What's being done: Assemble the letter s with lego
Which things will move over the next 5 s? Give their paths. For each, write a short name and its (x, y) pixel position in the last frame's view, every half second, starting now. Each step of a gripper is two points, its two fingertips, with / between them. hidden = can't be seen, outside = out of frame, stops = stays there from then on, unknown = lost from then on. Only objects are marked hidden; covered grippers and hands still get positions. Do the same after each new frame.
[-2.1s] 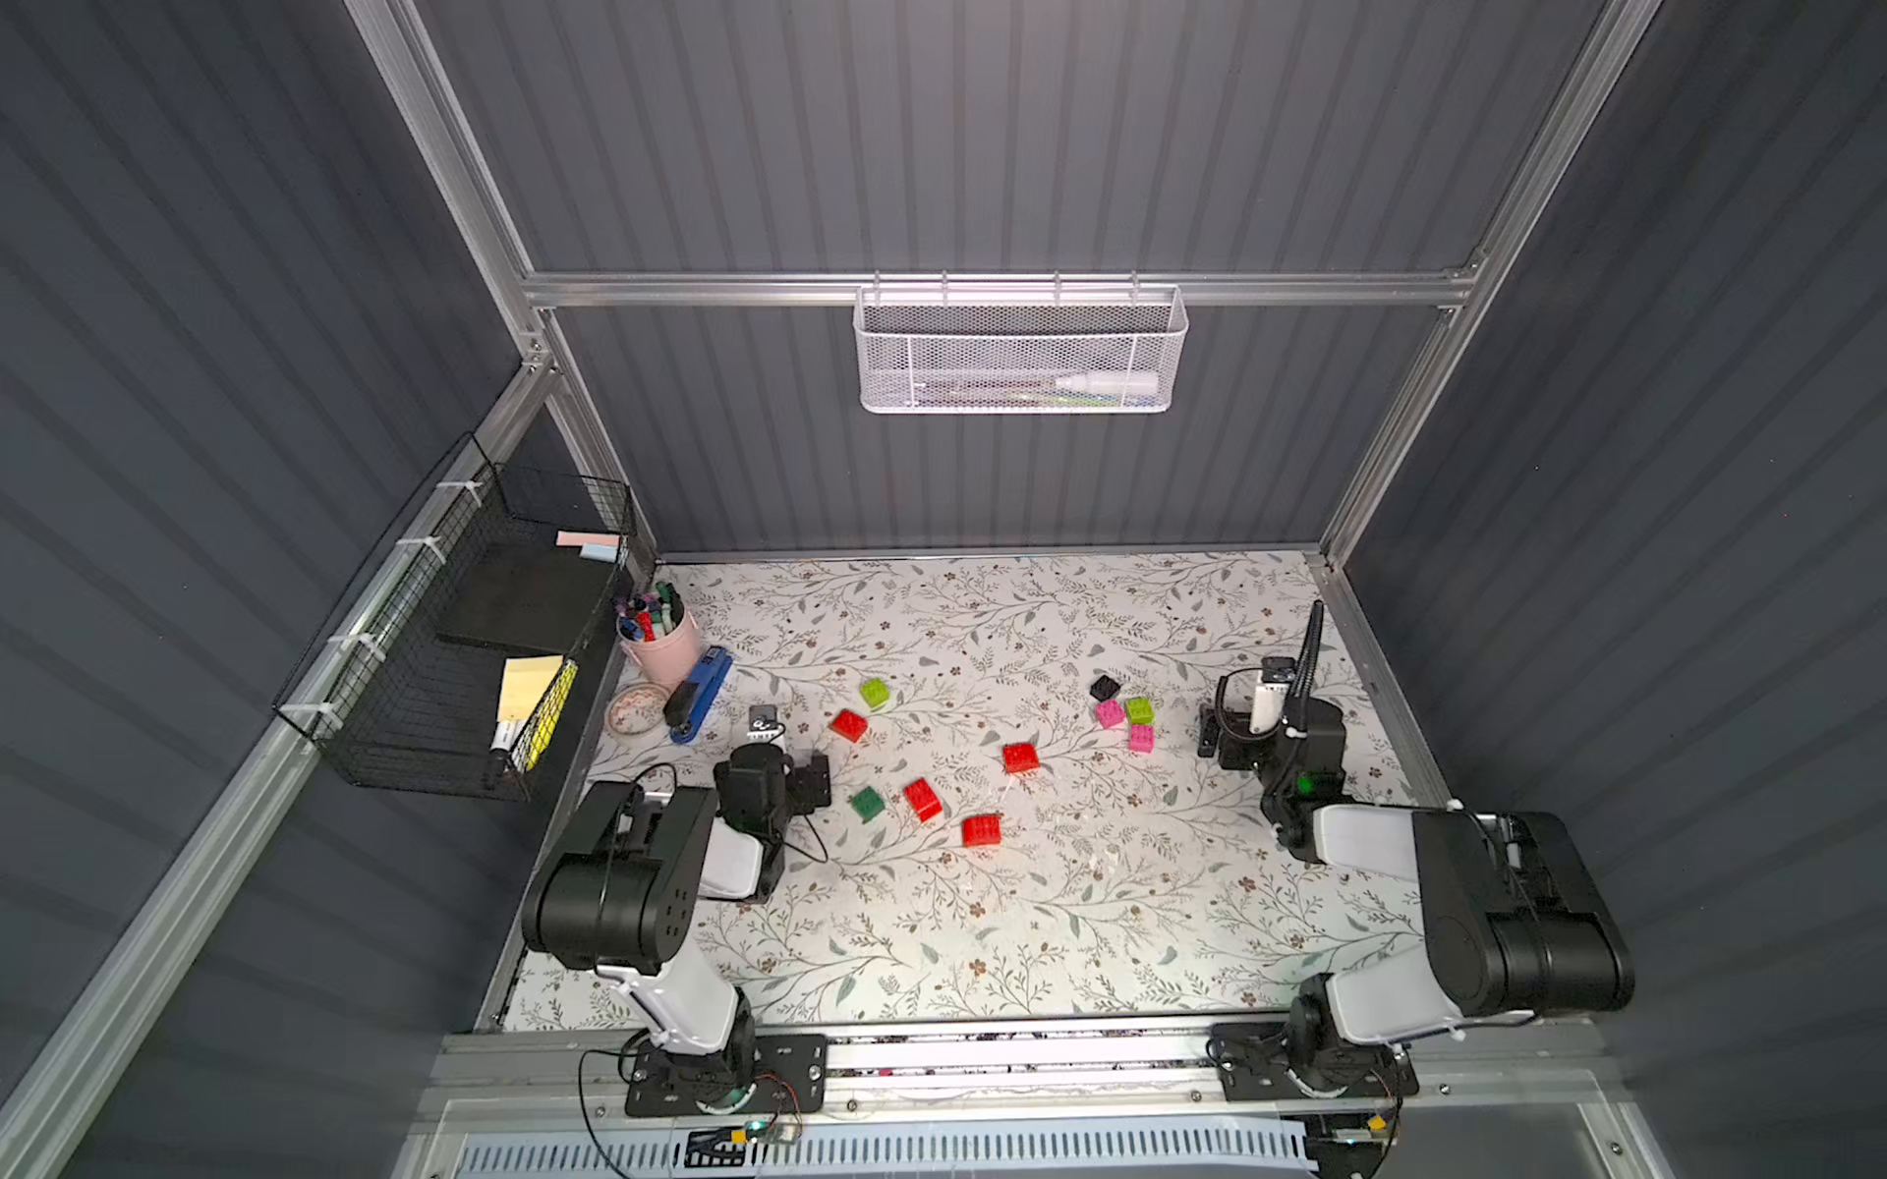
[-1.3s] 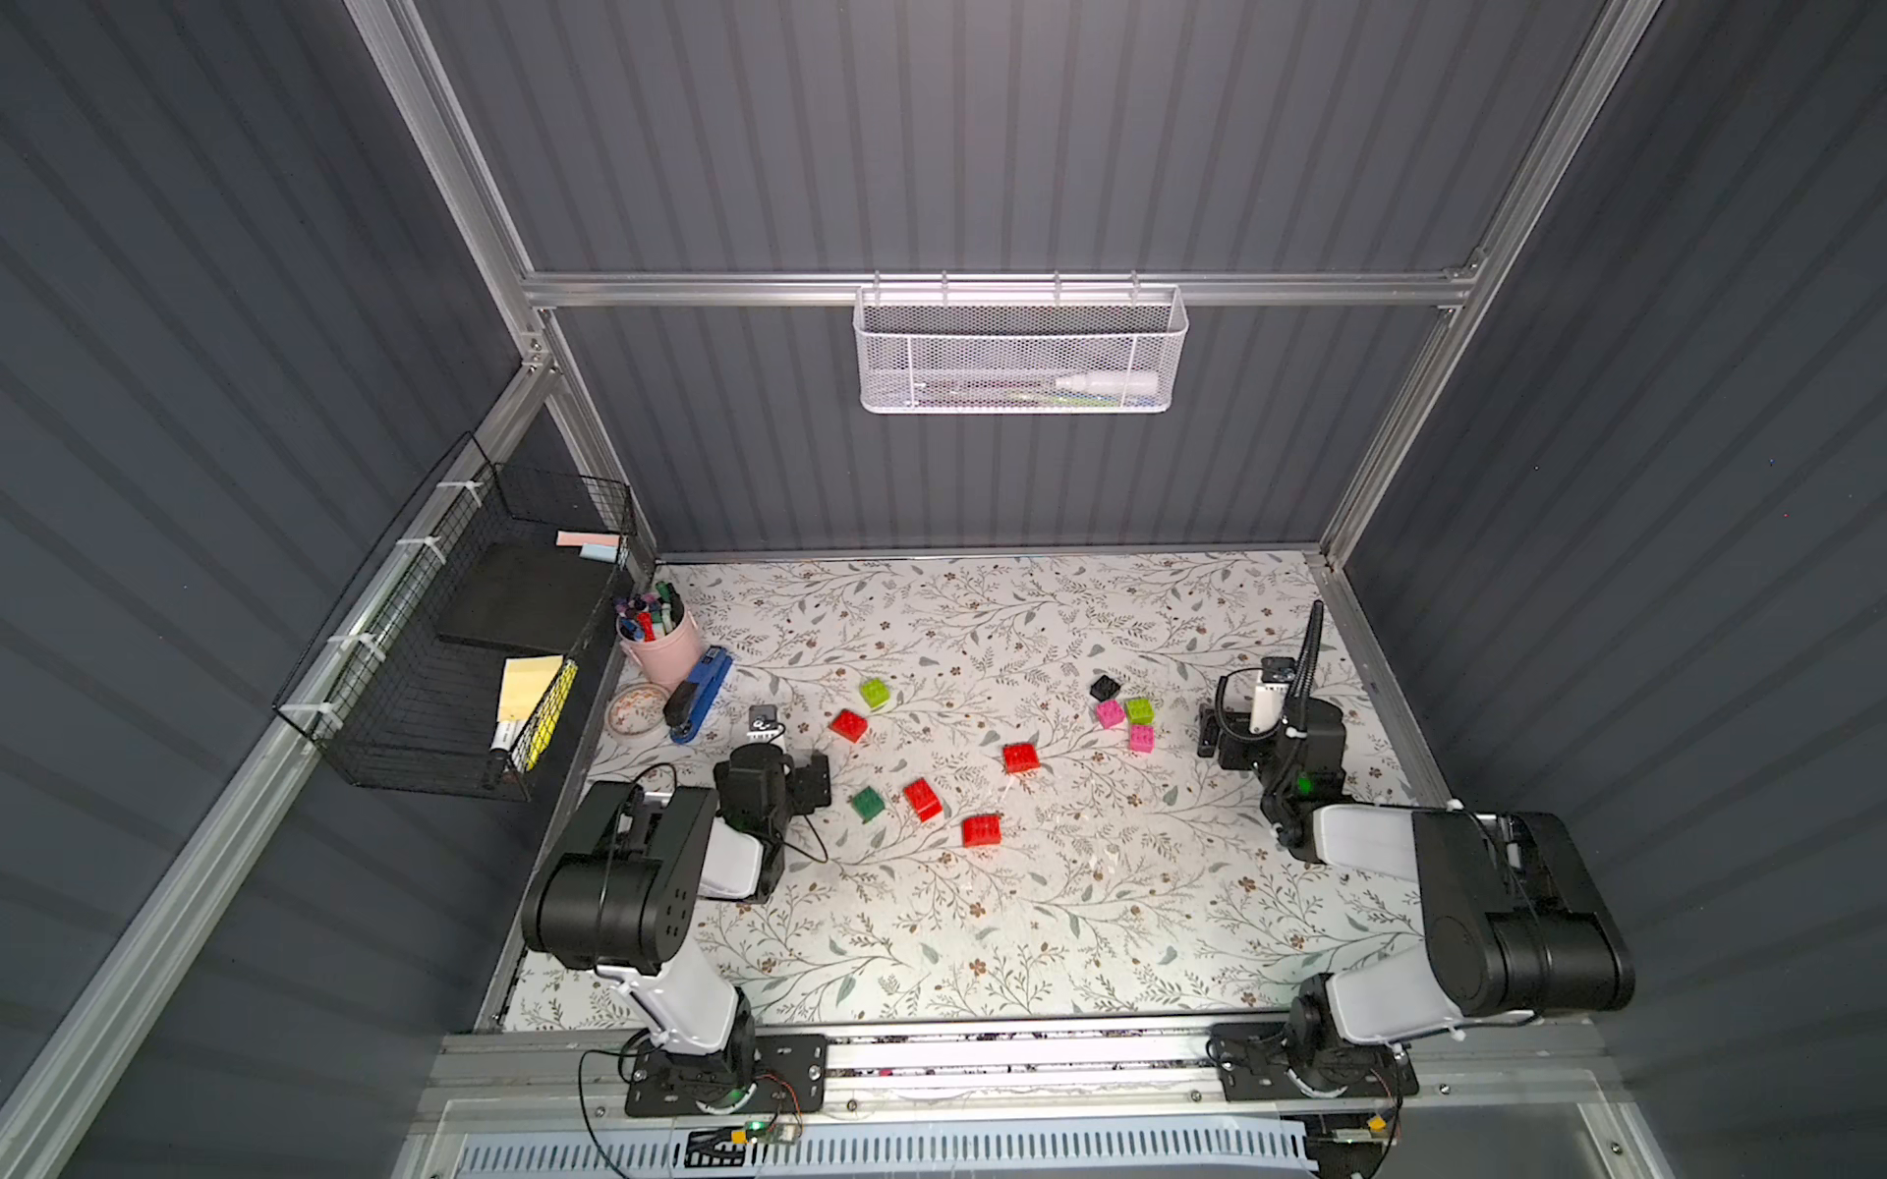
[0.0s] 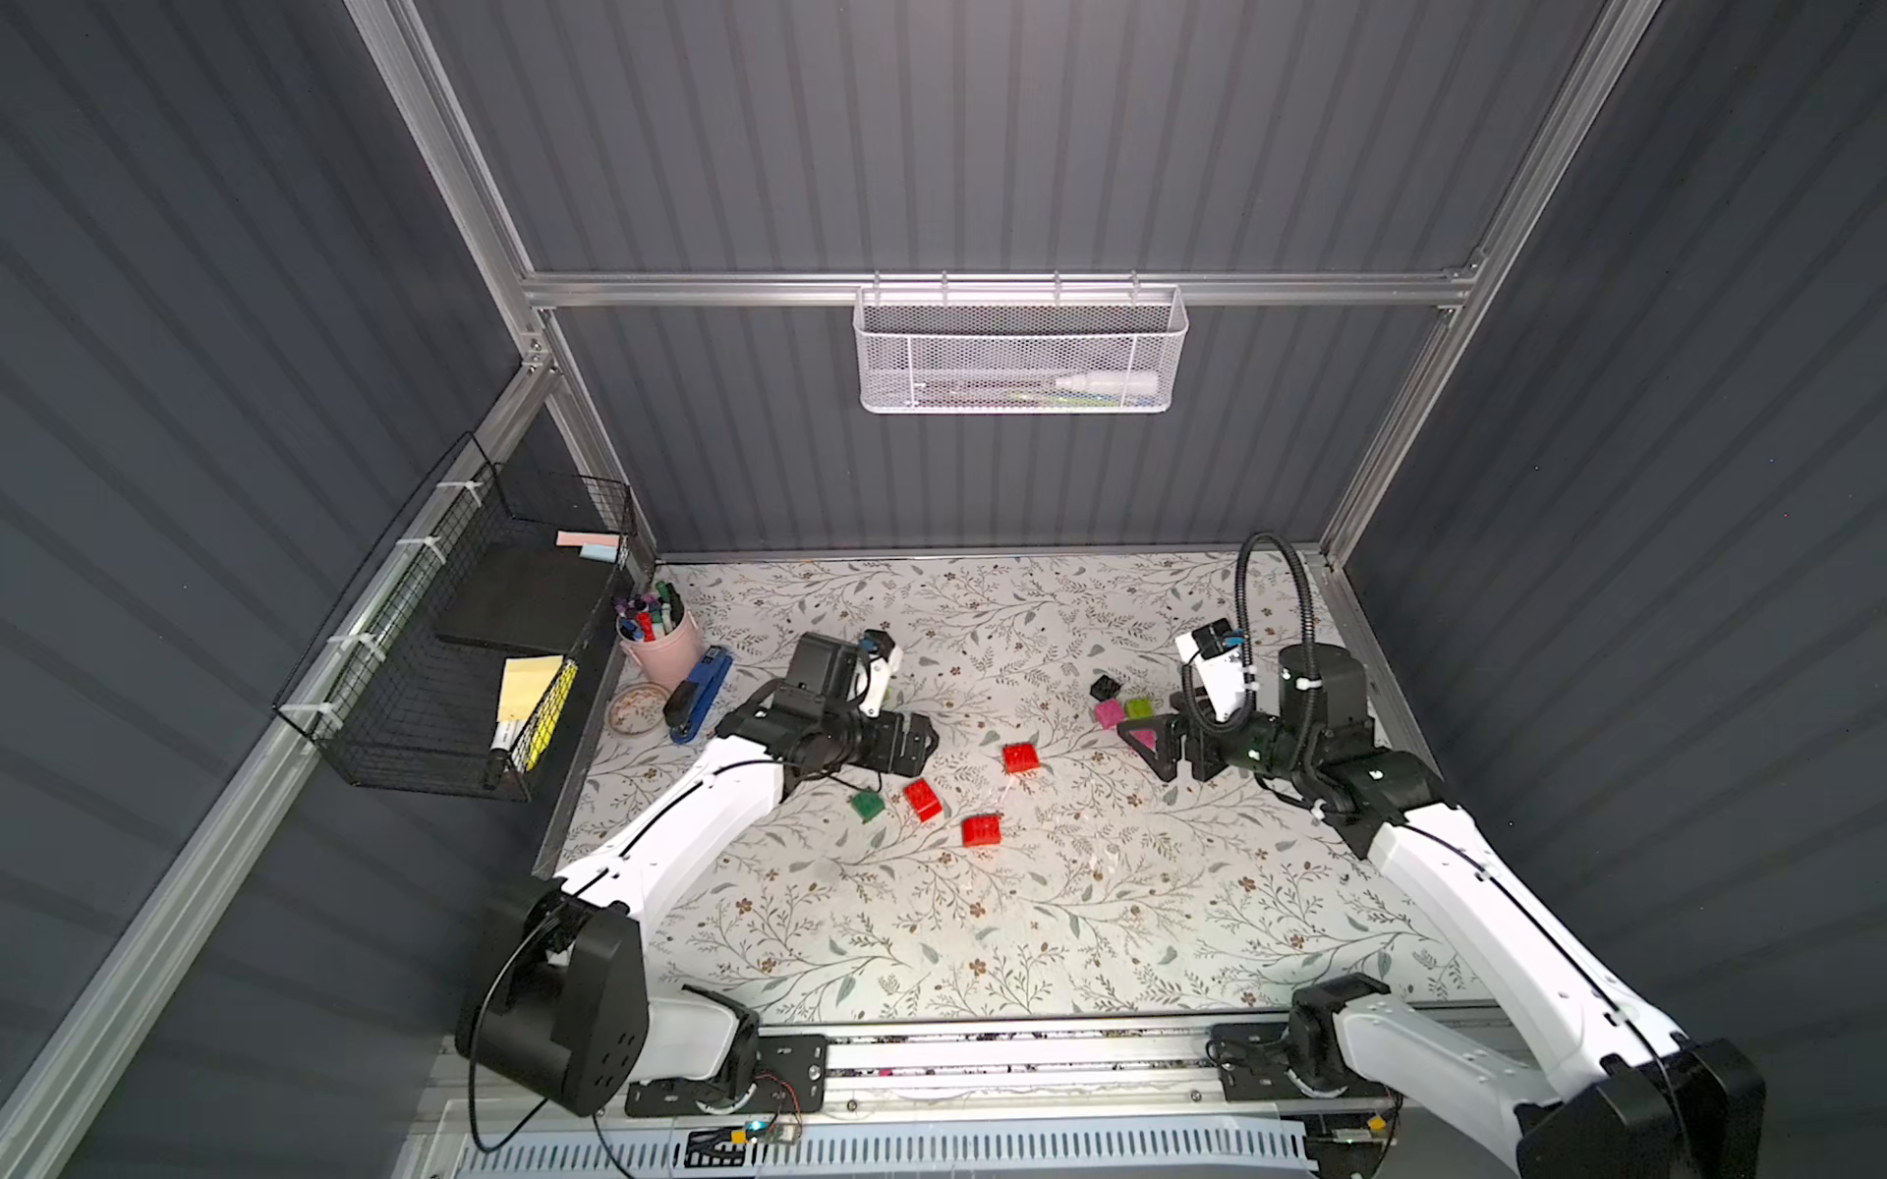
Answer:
red lego brick: (1020, 758) (1020, 758) (1020, 758) hidden hidden (1000, 728) hidden hidden (967, 732) stops
left gripper: (923, 772)/(940, 734) (979, 782)/(1012, 751) (1005, 782)/(1045, 764) (1008, 781)/(1047, 769) (997, 769)/(1032, 763) (982, 737)/(1008, 728) (978, 743)/(1004, 726) (970, 737)/(995, 732) (960, 727)/(985, 741) (950, 730)/(981, 740) (940, 738)/(979, 735)

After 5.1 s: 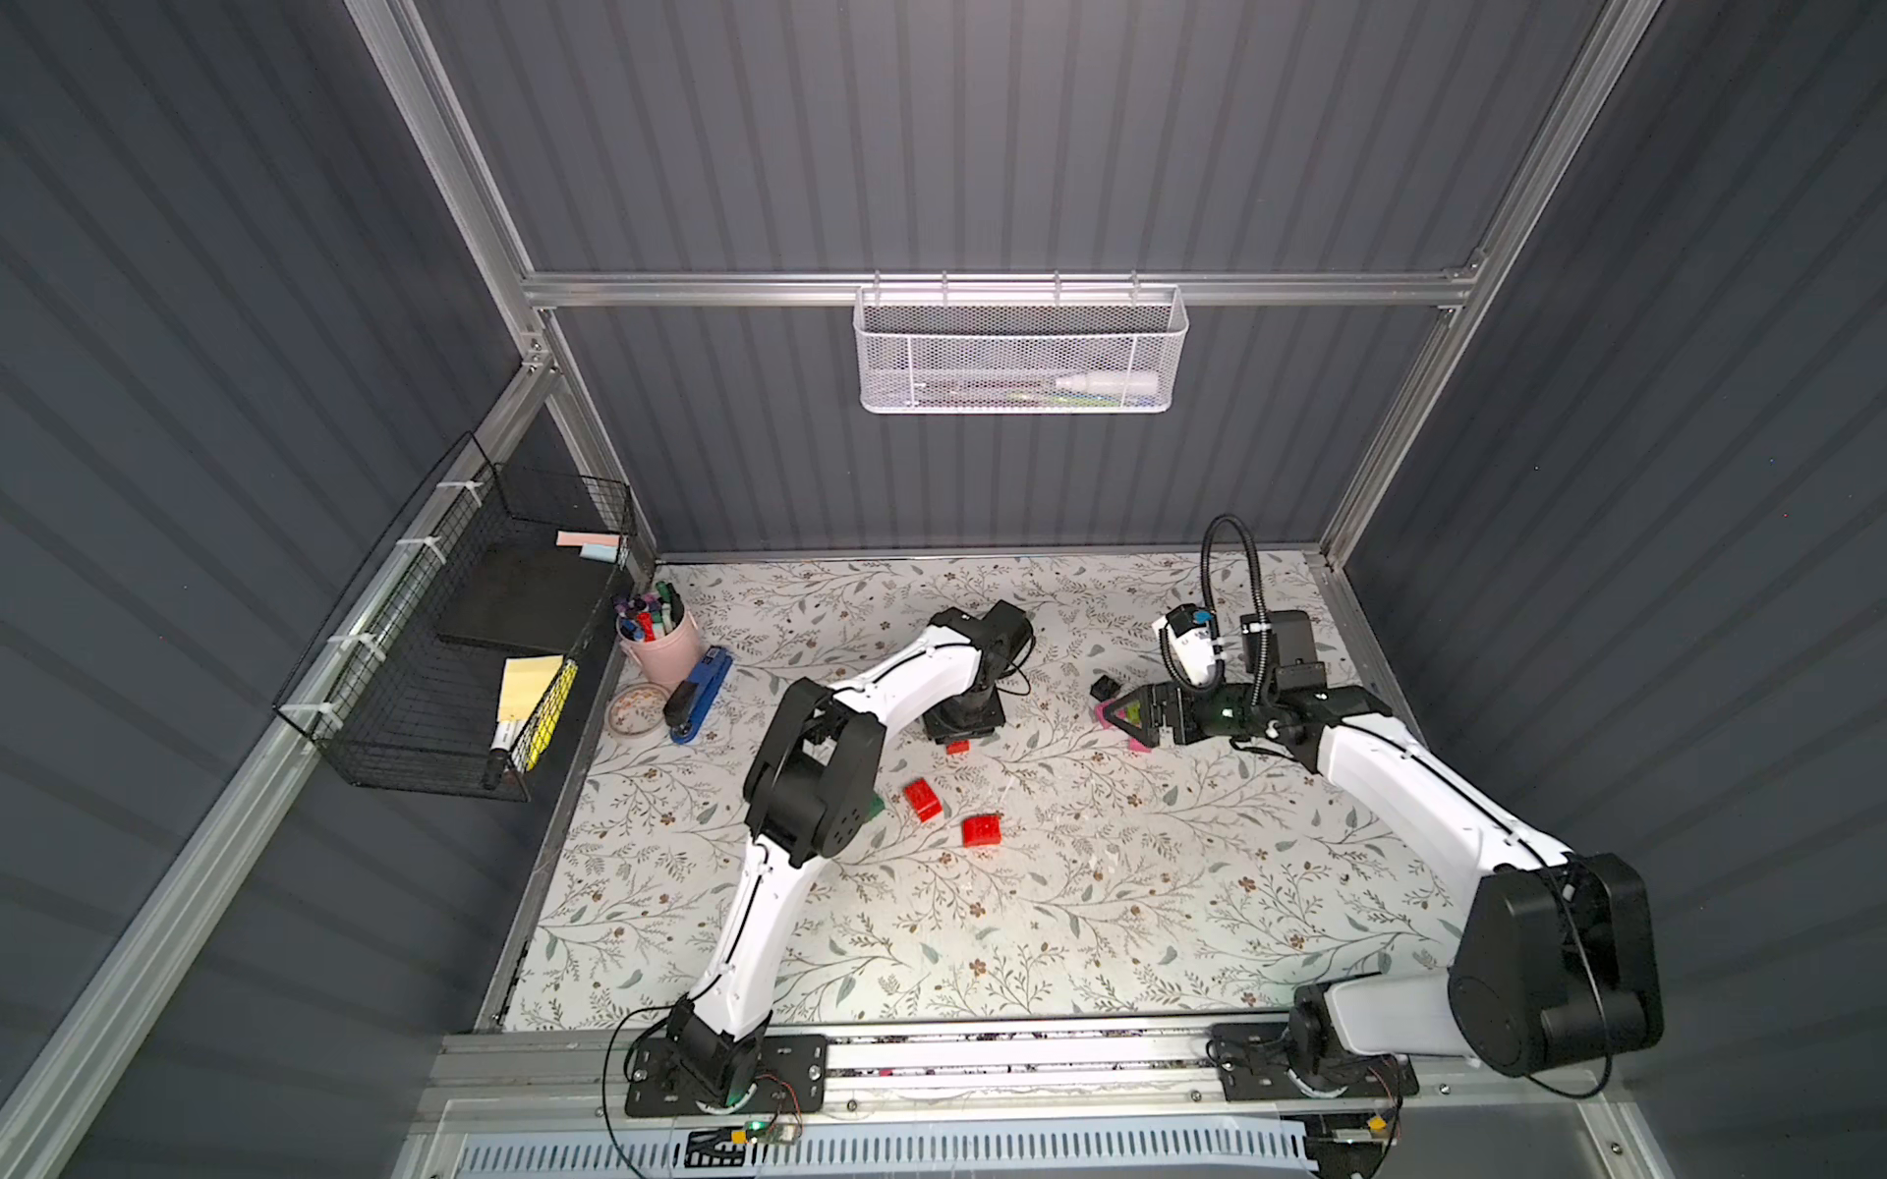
left gripper: (938, 740)/(979, 734) (944, 748)/(980, 731) (949, 755)/(982, 731) (962, 749)/(987, 722) (973, 740)/(994, 713) (911, 749)/(967, 732) (849, 758)/(940, 752) (842, 718)/(916, 711) (852, 698)/(911, 692) stops
right gripper: (1144, 746)/(1103, 710) (1144, 746)/(1101, 710) (1144, 746)/(1100, 710) (1144, 746)/(1100, 710) (1144, 746)/(1100, 710) (1134, 755)/(1085, 722) (1123, 763)/(1070, 734) (1117, 760)/(1064, 731) (1111, 755)/(1060, 727) stops

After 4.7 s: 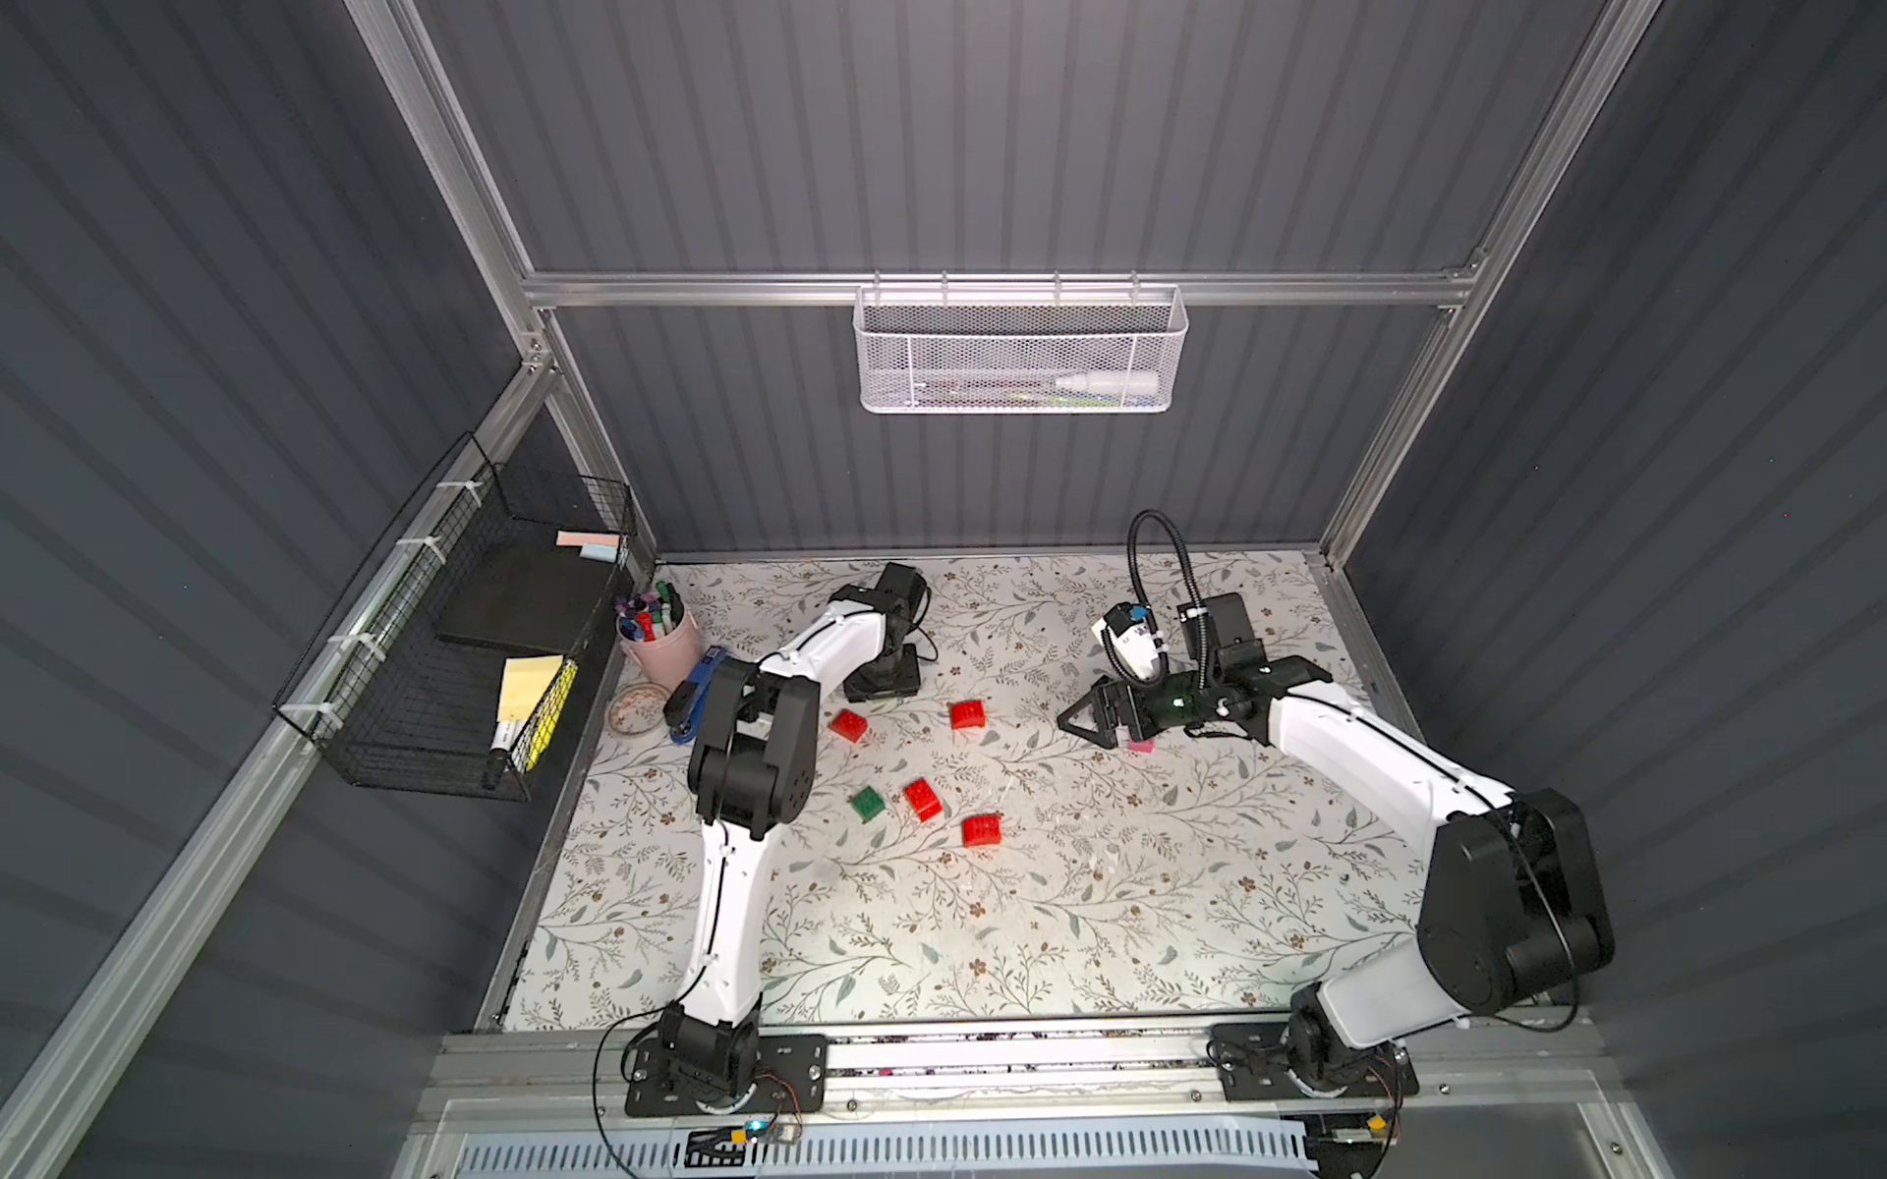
lime green lego brick: hidden (879, 687) hidden hidden (973, 684) hidden hidden hidden hidden hidden hidden
left gripper: (858, 699)/(896, 693) (863, 691)/(899, 688) (918, 687)/(954, 689) (946, 675)/(981, 680) (958, 683)/(993, 689) (975, 703)/(1007, 709) stops
right gripper: (1106, 746)/(1056, 722) (1106, 746)/(1056, 722) (1113, 746)/(1063, 722) (1126, 746)/(1076, 720) (1132, 746)/(1082, 719) stops

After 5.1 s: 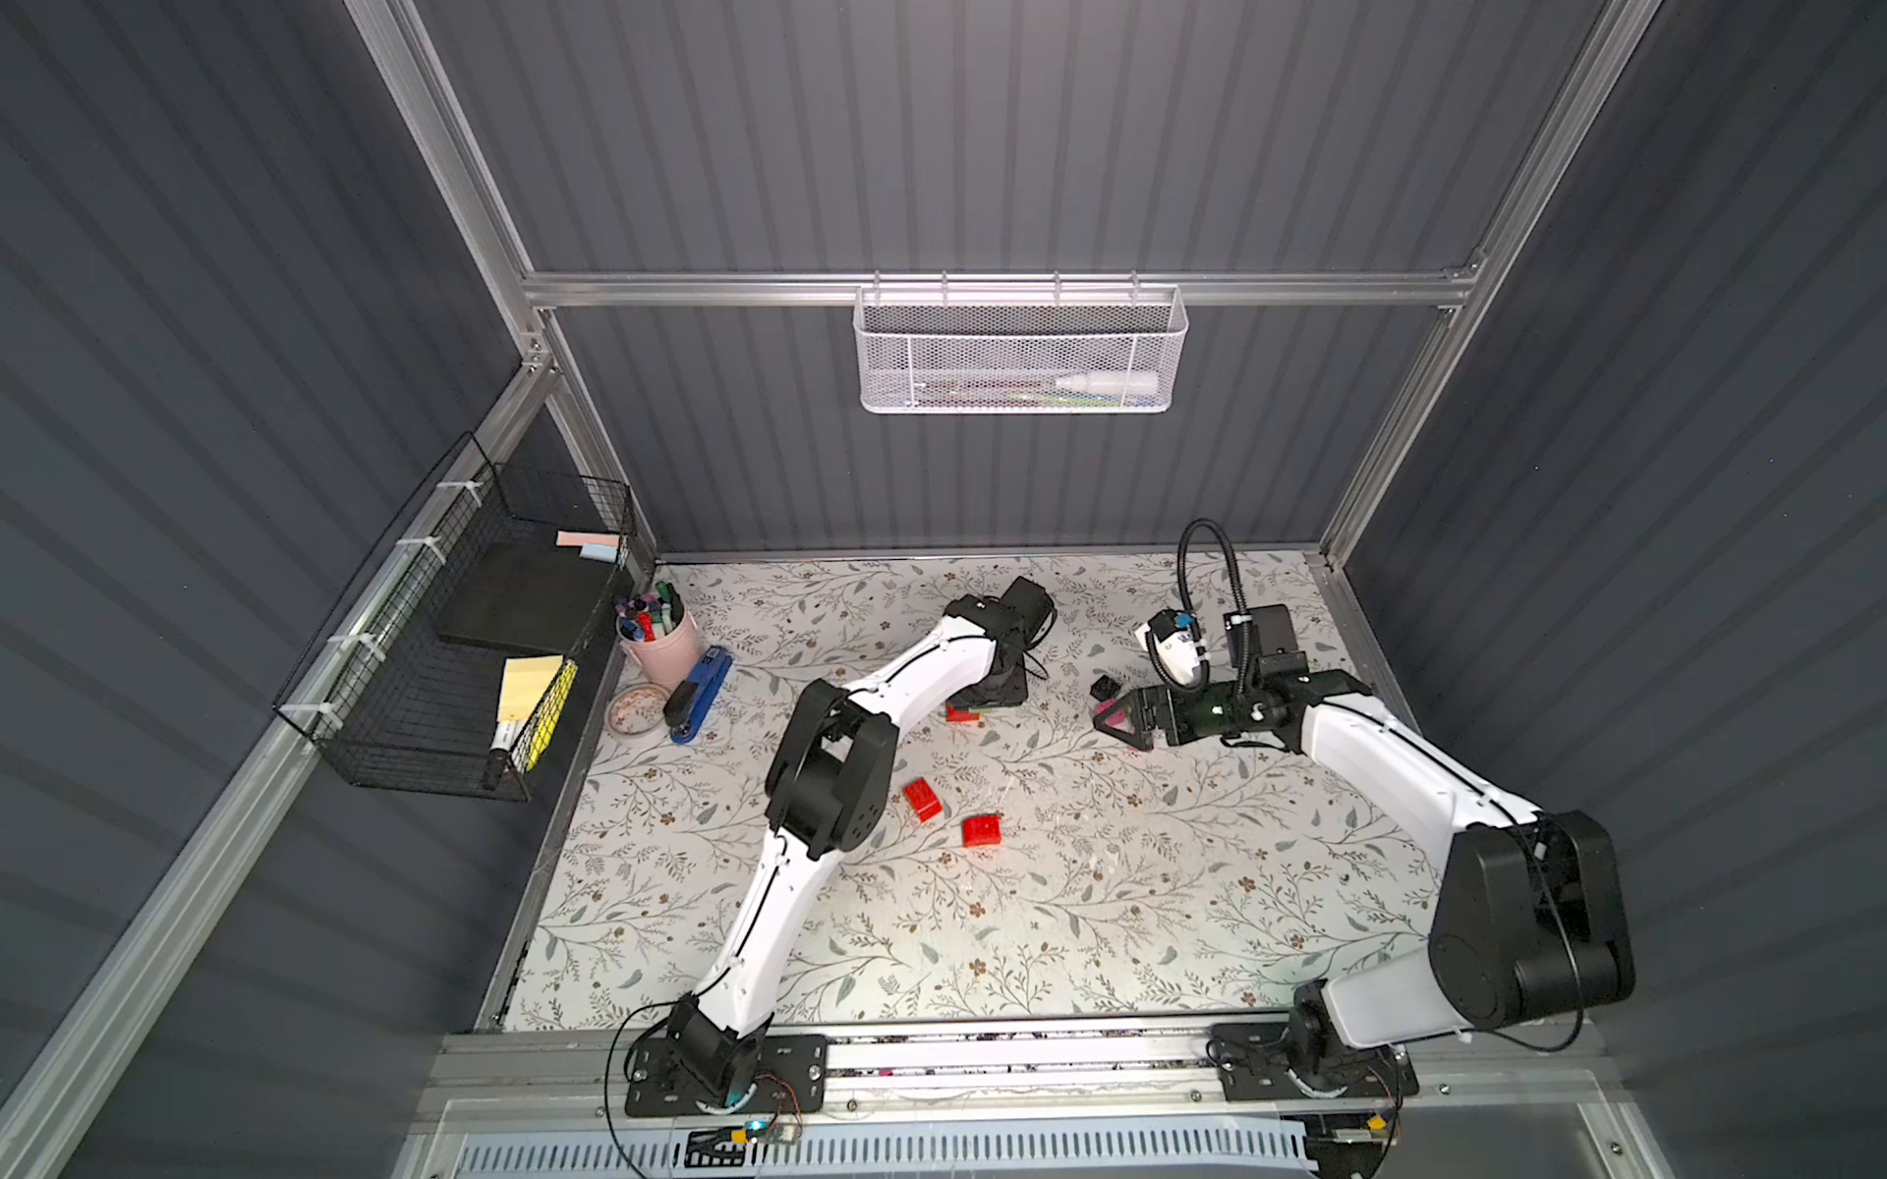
dark green lego brick: hidden hidden hidden hidden (867, 802) hidden hidden hidden hidden hidden (961, 693)
left gripper: (964, 704)/(997, 704) (961, 702)/(994, 704) (958, 702)/(997, 704) (929, 719)/(986, 718) (865, 783)/(936, 774) (833, 816)/(904, 799) (836, 819)/(892, 802) (844, 817)/(883, 804) (851, 791)/(886, 783) (916, 716)/(951, 712) (942, 699)/(977, 696)

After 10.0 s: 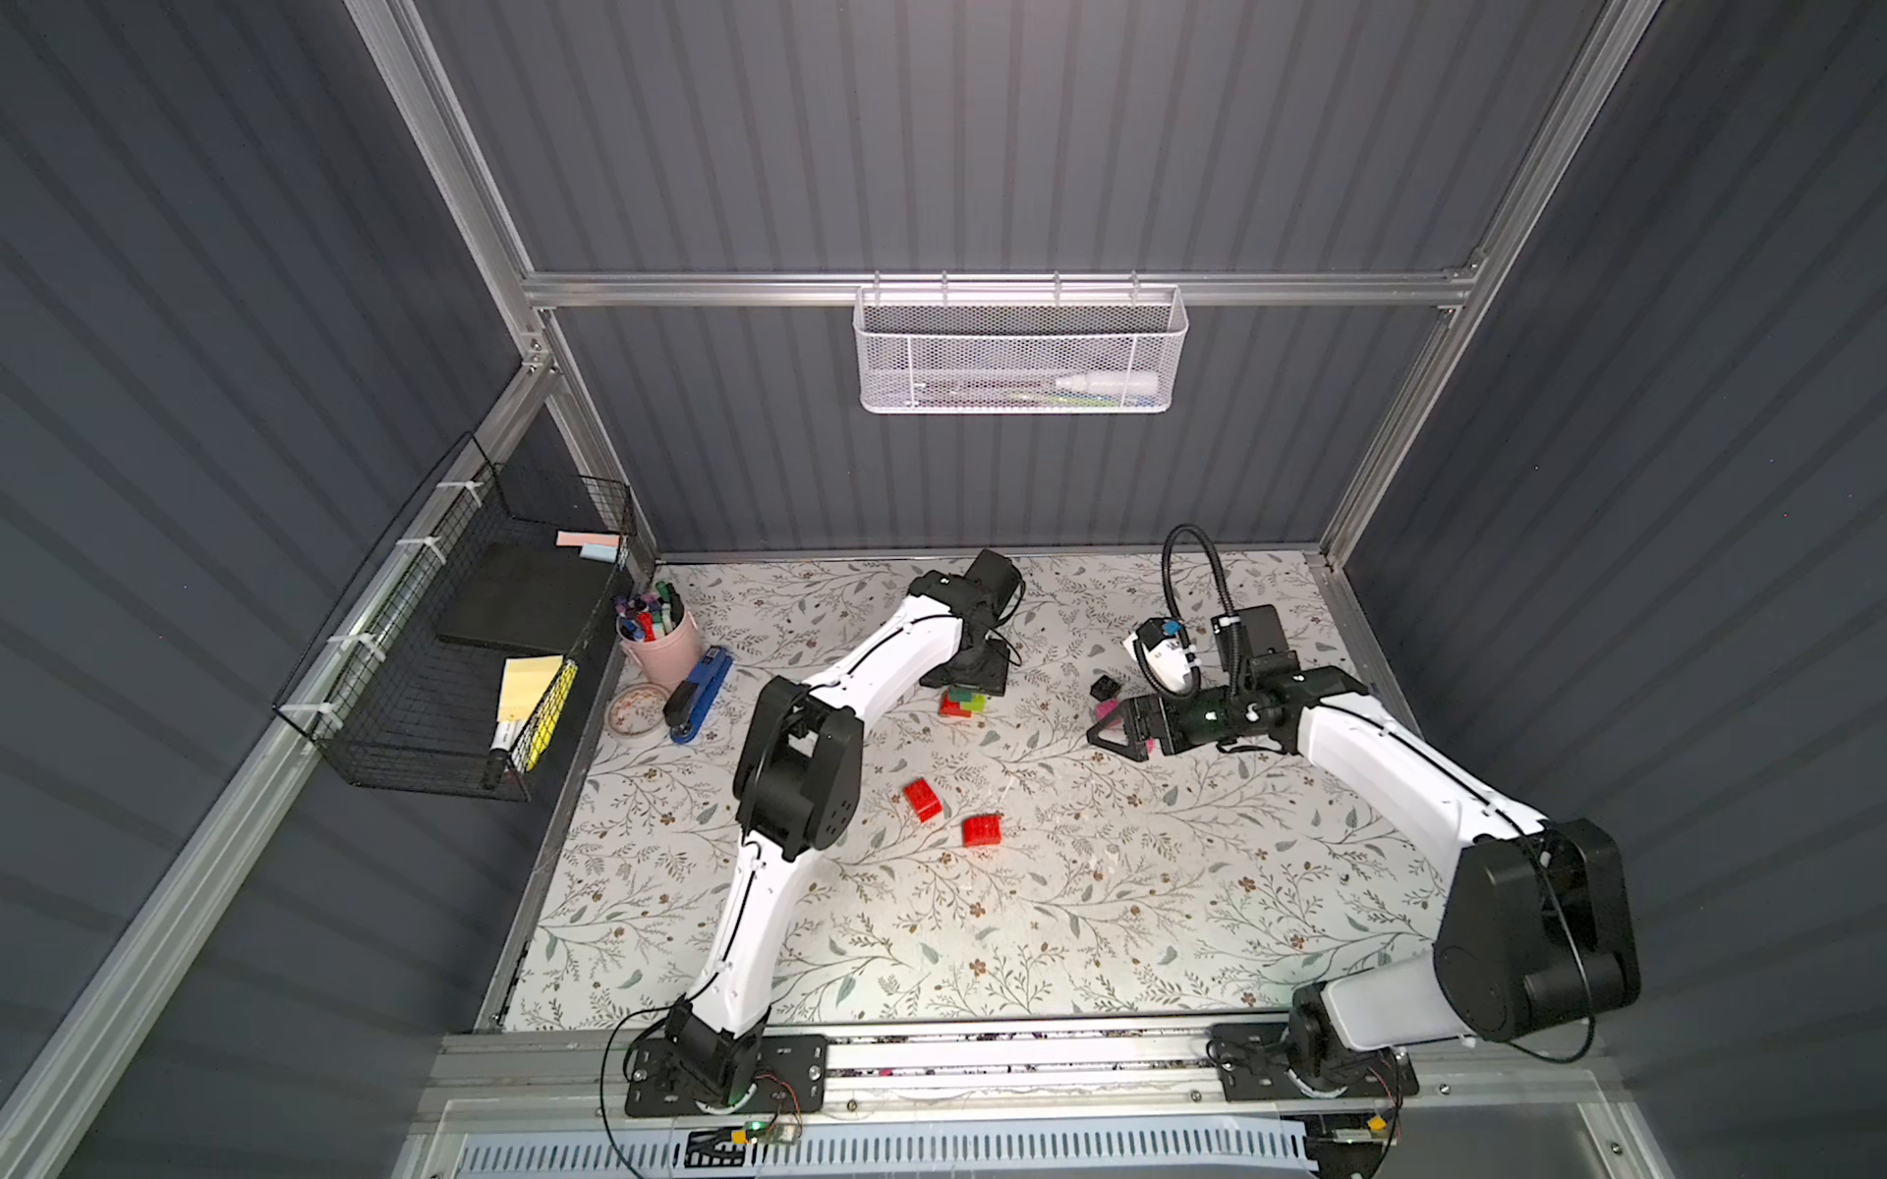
lime green lego brick: hidden hidden hidden hidden (1138, 710) (1138, 710) hidden (1090, 733) (1029, 766) (1011, 763) (1005, 760)
left gripper: (932, 684)/(997, 693) (973, 699)/(988, 654) (940, 716)/(947, 669) (938, 722)/(940, 672) (938, 722)/(940, 672) (938, 722)/(940, 672) (943, 717)/(940, 670) (936, 734)/(933, 687) (911, 740)/(908, 693) (905, 758)/(899, 710) (911, 772)/(902, 725)
right gripper: (1141, 760)/(1088, 737) (1147, 743)/(1109, 725) (1153, 728)/(1132, 710) (1153, 719)/(1126, 713) (1153, 716)/(1126, 713) (1154, 709)/(1127, 708) (1164, 687)/(1137, 684) (1105, 733)/(1075, 730) (1044, 763)/(1011, 763) (1029, 760)/(994, 760) (1026, 752)/(985, 755)

